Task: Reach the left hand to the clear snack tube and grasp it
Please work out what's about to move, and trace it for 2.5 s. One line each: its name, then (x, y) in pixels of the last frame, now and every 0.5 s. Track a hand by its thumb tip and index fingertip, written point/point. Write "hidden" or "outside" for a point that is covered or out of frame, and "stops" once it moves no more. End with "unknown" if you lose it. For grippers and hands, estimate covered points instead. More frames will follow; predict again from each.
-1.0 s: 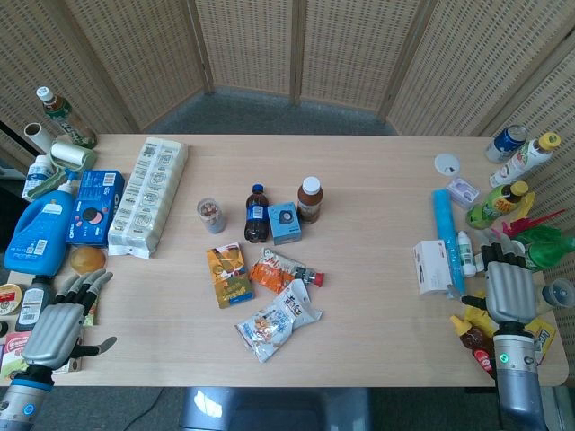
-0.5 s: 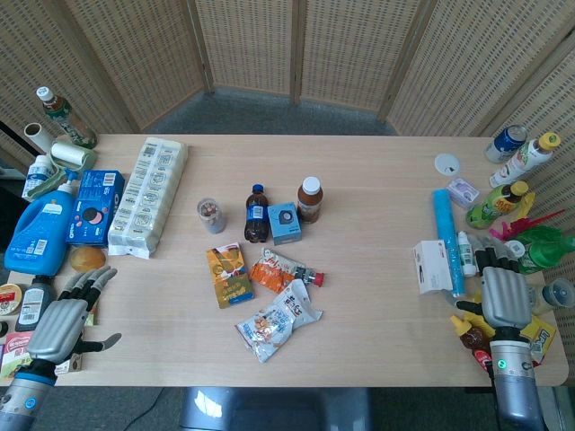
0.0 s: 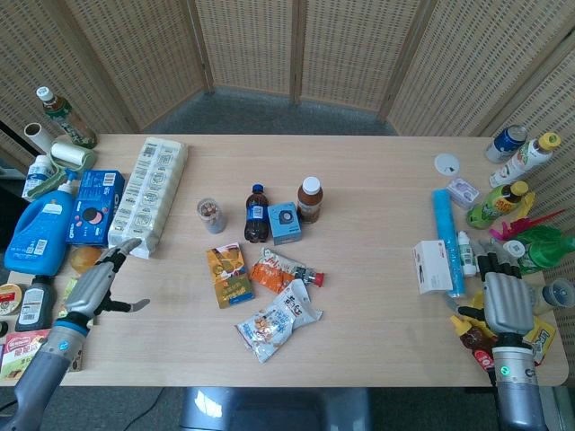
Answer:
left robot hand: (148, 301)/(140, 240) (190, 266)/(179, 212) (216, 245)/(200, 196) (227, 231)/(213, 198) (228, 220)/(220, 204) (223, 213)/(217, 197)
right robot hand: (446, 295)/(473, 240) (456, 301)/(486, 246) (465, 304)/(499, 250) (471, 308)/(508, 257) (463, 308)/(500, 257) (454, 306)/(489, 255)

